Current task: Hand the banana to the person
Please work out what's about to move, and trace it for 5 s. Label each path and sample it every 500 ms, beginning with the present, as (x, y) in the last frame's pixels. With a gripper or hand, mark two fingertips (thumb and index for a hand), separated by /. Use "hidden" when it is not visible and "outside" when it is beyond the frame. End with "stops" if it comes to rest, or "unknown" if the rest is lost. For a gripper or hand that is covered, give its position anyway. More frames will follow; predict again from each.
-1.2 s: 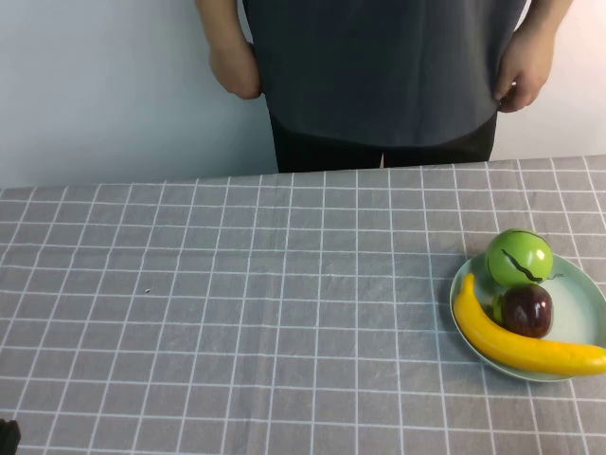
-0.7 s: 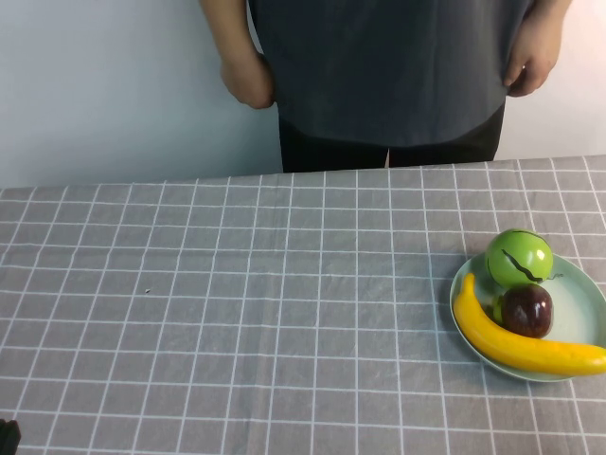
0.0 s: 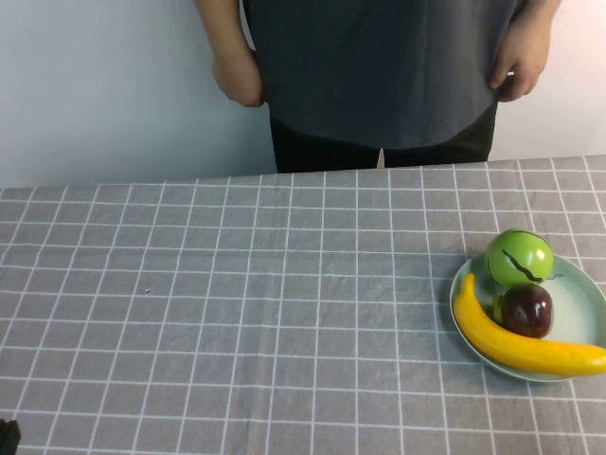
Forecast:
yellow banana: (515, 343) (515, 343) (515, 343) (515, 343) (515, 343) (515, 343) (517, 346) (517, 347) (530, 330) (511, 219) (448, 174)
green round fruit: (519, 259) (519, 259) (519, 259) (519, 259) (519, 259) (519, 259) (520, 261) (519, 260) (536, 257) stops
dark purple mangosteen: (525, 310) (525, 310) (525, 310) (525, 310) (525, 310) (525, 310) (525, 312) (524, 312) (536, 301) (533, 308) (532, 309)
hand on the left: (262, 99)/(254, 105) (256, 96)/(248, 102) (258, 96)/(250, 103) (260, 96)/(253, 103) (262, 97)/(255, 103) (262, 97)/(255, 104) (262, 98)/(255, 105) (262, 100)/(254, 108) (260, 104)/(251, 115) (363, 147)/(383, 149) (384, 142)/(412, 130)
robot's right gripper: outside outside outside outside (548, 354)/(569, 311) (547, 353)/(560, 310) (544, 348)/(556, 313) (542, 355)/(554, 322) (564, 322)/(564, 321) (541, 212)/(541, 212) (420, 140)/(421, 139)

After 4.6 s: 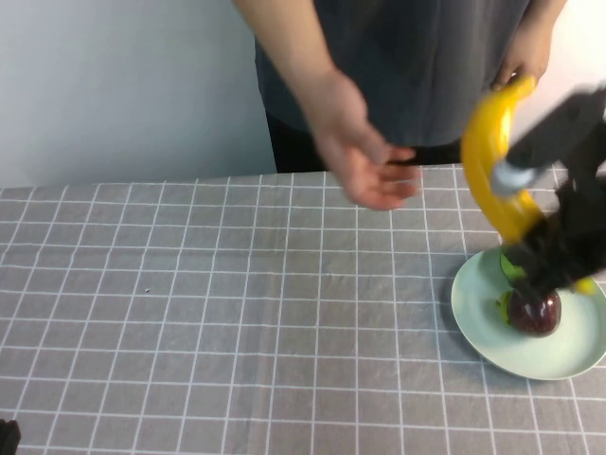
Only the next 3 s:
yellow banana: (506, 193) (433, 169) (389, 151) (390, 148) (392, 152) (387, 159) (384, 163)
hand on the left: (388, 155)/(417, 155) (383, 138)/(411, 124) (381, 128)/(403, 97) (386, 128)/(400, 84) (389, 135)/(403, 90) (384, 147)/(399, 101) (381, 155)/(397, 107)
robot's right gripper: (509, 159)/(509, 159) (405, 147)/(406, 147) (430, 153)/(482, 128) outside outside outside outside

